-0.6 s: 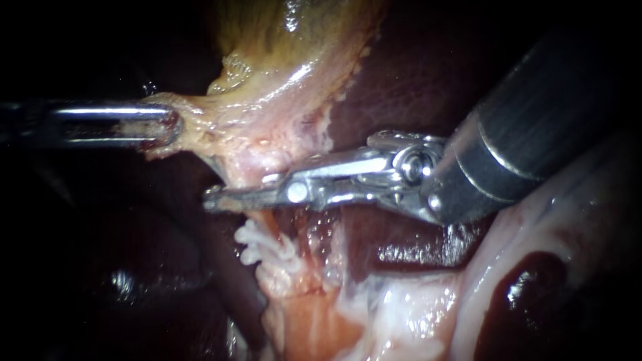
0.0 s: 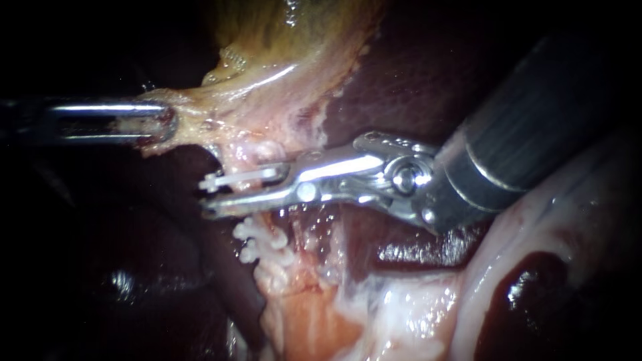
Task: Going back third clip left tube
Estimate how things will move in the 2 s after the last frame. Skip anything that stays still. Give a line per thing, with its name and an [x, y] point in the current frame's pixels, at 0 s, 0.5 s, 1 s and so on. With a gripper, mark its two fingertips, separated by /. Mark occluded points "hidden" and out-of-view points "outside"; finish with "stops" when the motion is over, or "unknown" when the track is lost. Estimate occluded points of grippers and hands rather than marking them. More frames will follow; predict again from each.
white surgical clip: [236, 179] [234, 174] [233, 171] [246, 175] [267, 178]
yellow-green gallbladder: [279, 69] [279, 68] [279, 68] [288, 72] [300, 78]
left gripper: [178, 120]/[175, 126] [175, 121]/[172, 127] [174, 122]/[171, 128] [192, 127]/[189, 134] [223, 139]/[220, 147]
right gripper: [205, 186]/[203, 211] [288, 176]/[283, 232] [394, 186]/[391, 252] [410, 175]/[410, 242] [411, 171]/[411, 239]

